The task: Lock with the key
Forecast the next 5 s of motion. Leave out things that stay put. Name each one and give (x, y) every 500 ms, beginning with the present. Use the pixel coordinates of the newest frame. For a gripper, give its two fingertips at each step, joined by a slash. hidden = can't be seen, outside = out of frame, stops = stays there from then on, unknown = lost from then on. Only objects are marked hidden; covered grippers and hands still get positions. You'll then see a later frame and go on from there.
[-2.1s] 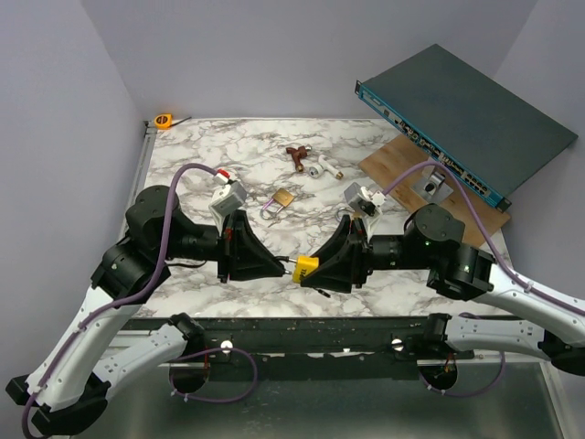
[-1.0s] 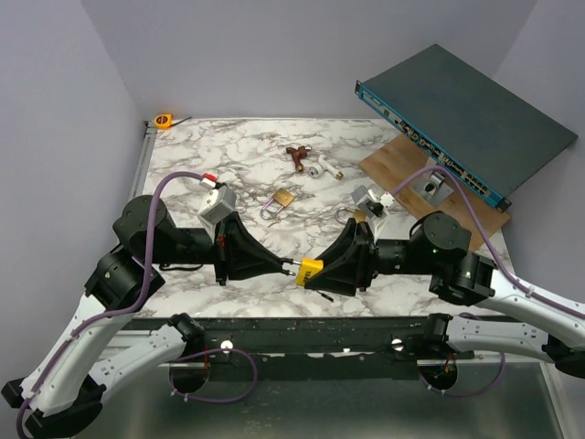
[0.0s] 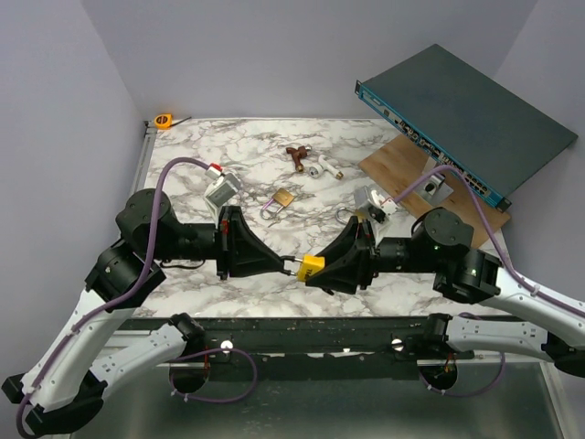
yellow padlock: (306, 268) (289, 271) (271, 252) (275, 250) (277, 252) (282, 255) (285, 255) stops
robot's left gripper: (285, 266)/(285, 267) (268, 270)/(268, 271) (253, 249)/(253, 250) (258, 247)/(259, 248) (266, 252)/(266, 253) (271, 255)/(272, 256) (275, 254)/(276, 254) (278, 244)/(278, 244) (277, 239)/(277, 239) (272, 236)/(273, 237) (272, 242)/(272, 243)
robot's right gripper: (304, 275)/(303, 262) (288, 277)/(286, 265) (270, 261)/(269, 250) (270, 258)/(270, 247) (270, 258)/(270, 248) (274, 262)/(274, 252) (278, 262)/(280, 253) (284, 255)/(287, 246) (285, 253)/(293, 233) (301, 253)/(306, 238) (301, 255)/(301, 249)

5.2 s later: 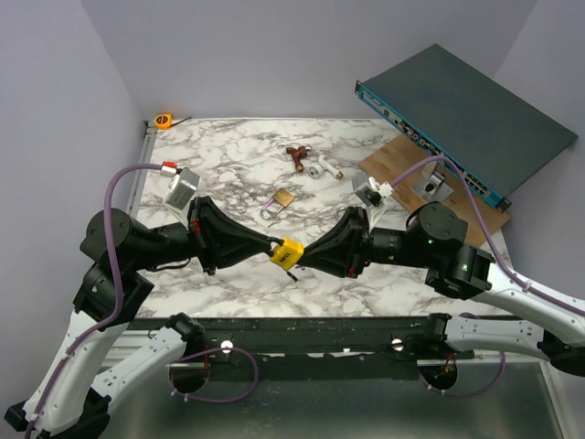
yellow padlock: (285, 252) (283, 245) (277, 224) (277, 219) (283, 229) (284, 230) (288, 230) (293, 232) (293, 235) (291, 242) (289, 242)
small keys on ring: (301, 264) (298, 260) (291, 236) (290, 231) (293, 246) (296, 253) (302, 255) (309, 256) (309, 257) (307, 261) (300, 260)
robot's left gripper: (273, 240)/(273, 241) (272, 230)/(272, 230) (261, 203)/(262, 203) (266, 199)/(266, 200) (272, 212)/(272, 213) (274, 212)/(274, 213) (275, 209)/(275, 210) (279, 210)/(279, 211) (279, 215)/(279, 216) (277, 221)/(277, 222) (281, 225)/(281, 227)
robot's right gripper: (297, 257)/(298, 253) (297, 256)/(297, 256) (301, 259)/(301, 259) (307, 264)/(314, 240) (294, 247)/(299, 228) (287, 246)/(288, 241) (292, 250)/(292, 250) (301, 252)/(302, 251) (303, 256)/(303, 255) (299, 265)/(302, 246) (304, 253)/(308, 230)

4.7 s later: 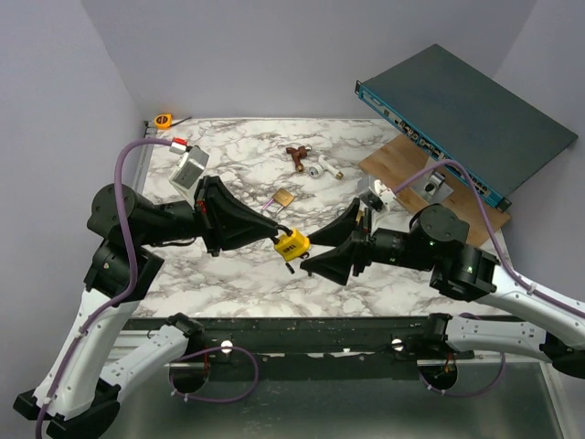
yellow padlock: (291, 244) (289, 241) (289, 234) (290, 234) (288, 231) (283, 219) (266, 231) (278, 258) (281, 264) stops
small keys on ring: (306, 262) (297, 259) (300, 252) (301, 254) (302, 255) (304, 263) (293, 243) (292, 238) (295, 252) (298, 268) (298, 270)
robot's left gripper: (279, 225)/(279, 226) (281, 223)/(281, 224) (281, 216)/(281, 217) (281, 214)/(281, 215) (281, 213)/(281, 214) (275, 200)/(275, 200) (259, 203)/(259, 202) (269, 251)/(270, 250) (269, 253)/(281, 244) (250, 235)/(273, 223) (255, 216)/(284, 216)
robot's right gripper: (301, 262)/(305, 239) (297, 250)/(299, 236) (299, 250)/(301, 237) (296, 248)/(297, 241) (295, 245)/(295, 245) (302, 262)/(302, 262) (293, 241)/(293, 241) (292, 232)/(292, 232) (295, 252)/(296, 252) (288, 259)/(301, 258) (288, 235)/(312, 234)

